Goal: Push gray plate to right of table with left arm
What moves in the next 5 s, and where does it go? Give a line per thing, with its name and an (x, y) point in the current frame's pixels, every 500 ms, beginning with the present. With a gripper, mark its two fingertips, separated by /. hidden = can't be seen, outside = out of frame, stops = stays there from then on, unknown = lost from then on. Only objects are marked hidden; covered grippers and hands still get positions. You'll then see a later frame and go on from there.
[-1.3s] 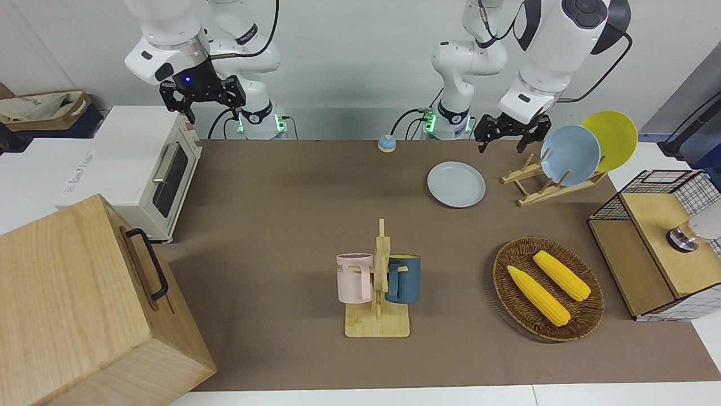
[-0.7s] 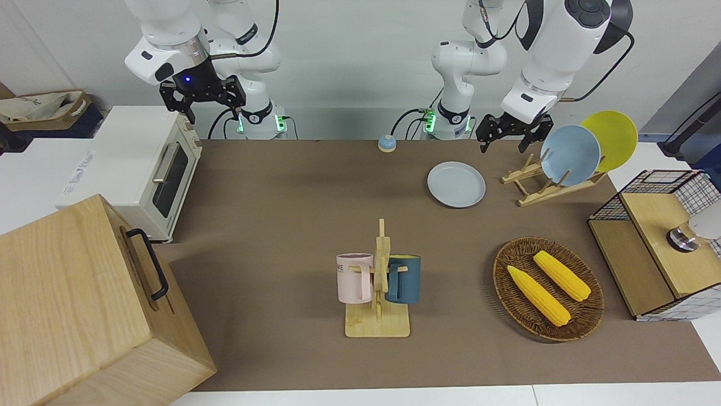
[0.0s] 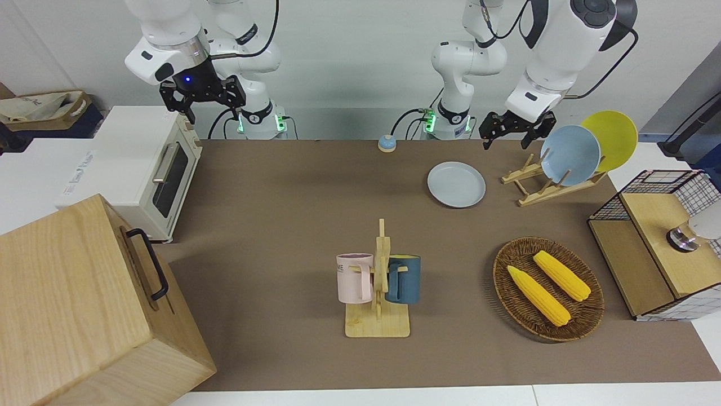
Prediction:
gray plate: (456, 184) (456, 184) (456, 184) (456, 184) (456, 184) (455, 185) (455, 186) (449, 191) (425, 203) (391, 208) (366, 208)
right gripper: (486, 149)/(524, 148) (481, 161)/(515, 160) (476, 173)/(507, 171) (471, 182)/(498, 181) (471, 186)/(489, 184) (477, 187)/(481, 187) (477, 187)/(481, 187) (472, 191)/(475, 191) (446, 199)/(449, 200) (411, 200)/(415, 201) (385, 198)/(389, 199)

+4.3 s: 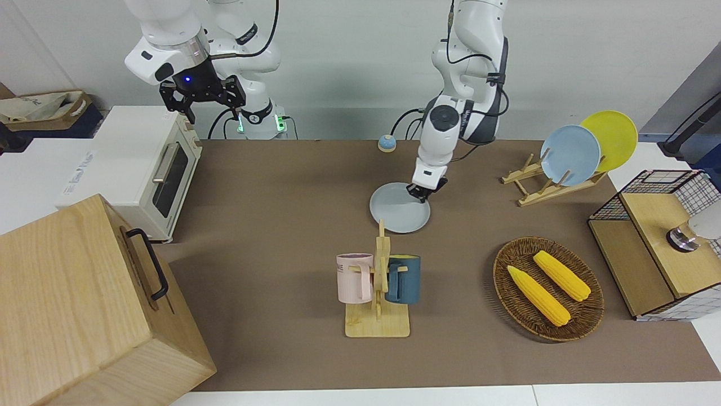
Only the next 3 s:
gray plate: (400, 208) (374, 208) (348, 208) (324, 207) stops
right gripper: (420, 201)/(424, 202) (394, 199)/(397, 200) (368, 197)/(371, 198) (345, 195)/(349, 196) (361, 196)/(380, 190) (386, 191)/(418, 182) (443, 166)/(478, 162)

